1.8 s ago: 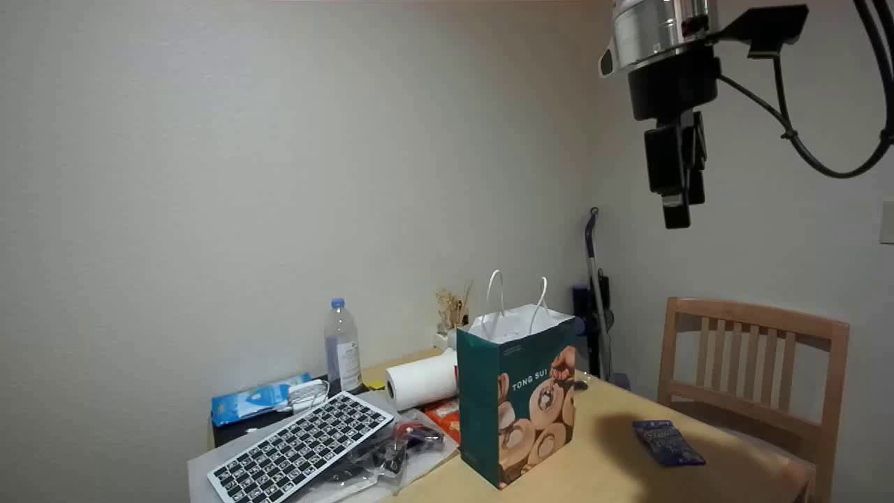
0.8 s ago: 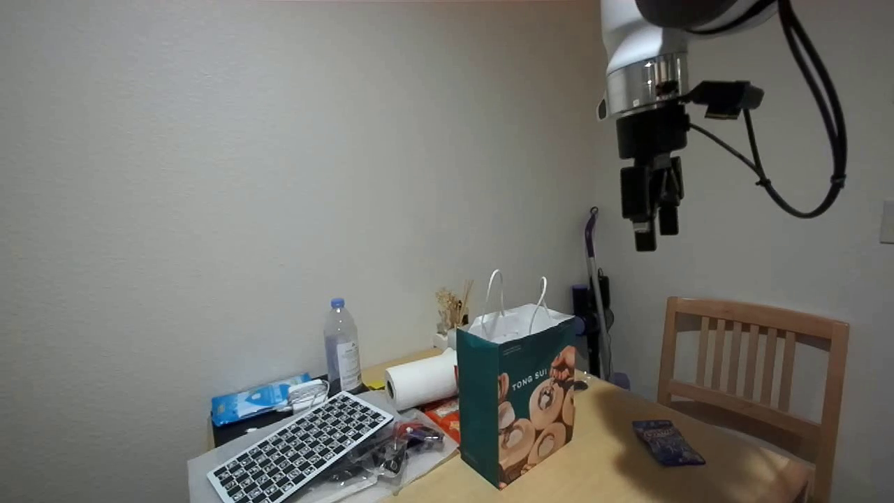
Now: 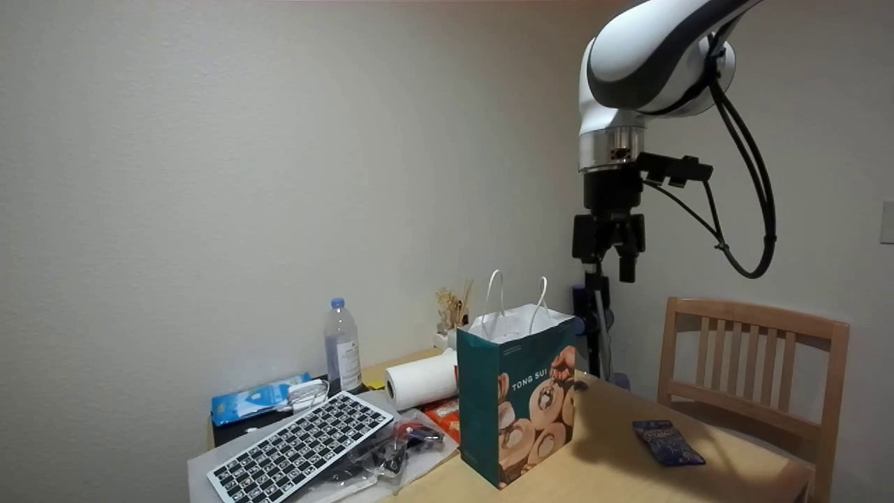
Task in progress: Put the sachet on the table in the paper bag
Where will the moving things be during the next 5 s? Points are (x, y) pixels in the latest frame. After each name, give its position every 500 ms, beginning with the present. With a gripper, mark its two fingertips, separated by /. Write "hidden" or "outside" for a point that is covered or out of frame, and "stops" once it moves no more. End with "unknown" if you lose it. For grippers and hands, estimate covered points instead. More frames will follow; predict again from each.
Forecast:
gripper: (627, 282)/(595, 290) (682, 292)/(645, 296) (736, 305)/(694, 302) (722, 319)/(683, 320) (681, 345)/(648, 351) (681, 350)/(653, 358) (684, 377)/(670, 390) (676, 376)/(662, 388) (658, 374)/(643, 388) (652, 373)/(643, 389) (650, 383)/(647, 402)

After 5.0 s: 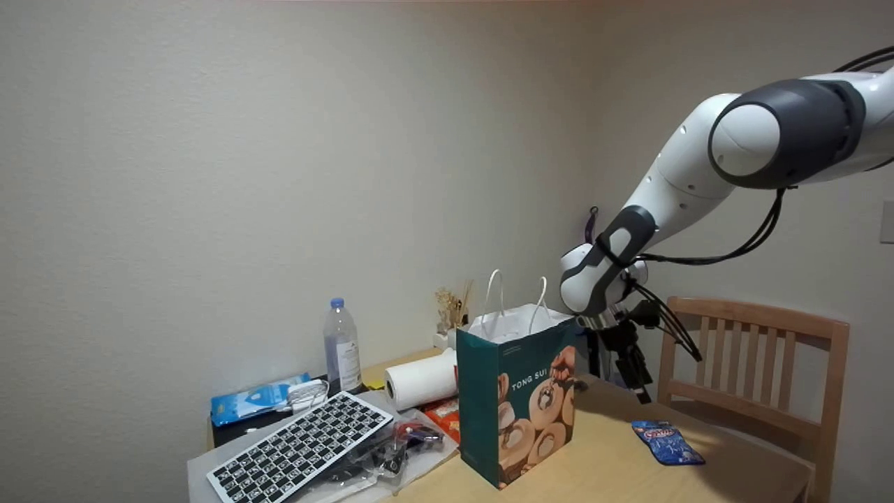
blue sachet: (668, 443) (669, 444) (671, 446) (672, 447) (676, 449) (663, 435) (631, 386) (625, 360) (617, 313) (595, 249) (548, 234)
gripper: (650, 383)/(647, 402) (634, 397)/(636, 414) (640, 415)/(645, 431) (655, 431)/(660, 443) (659, 437)/(660, 442) (656, 426)/(656, 427) (630, 361)/(630, 362) (626, 330)/(626, 331) (617, 308)/(617, 310) (600, 217)/(600, 219) (541, 201)/(541, 203)

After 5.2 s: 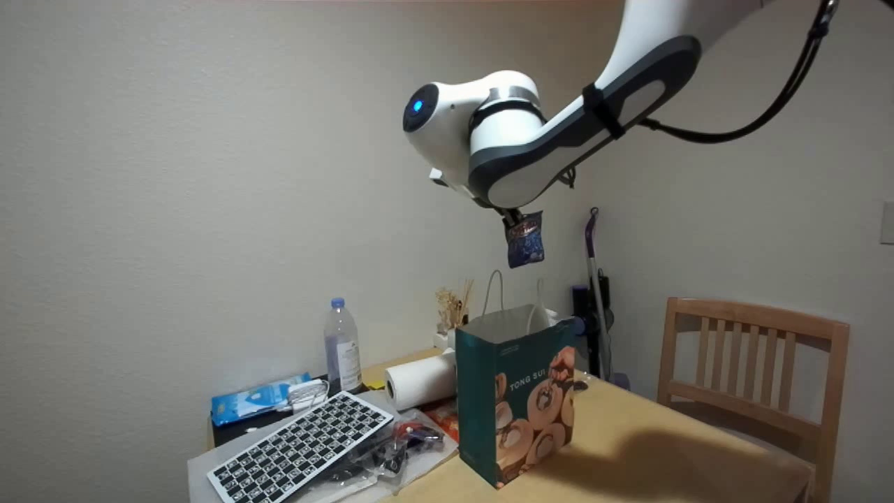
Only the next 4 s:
blue sachet: (525, 239) (510, 255) (495, 271) (482, 275) (484, 248) (496, 266) (502, 305) (508, 331) hidden
gripper: (519, 216)/(520, 218) (511, 236)/(512, 237) (496, 246)/(497, 248) (474, 254)/(475, 256) (472, 210)/(473, 213) (484, 232)/(485, 234) (495, 264)/(496, 266) (492, 259)/(500, 277) (478, 236)/(496, 272)

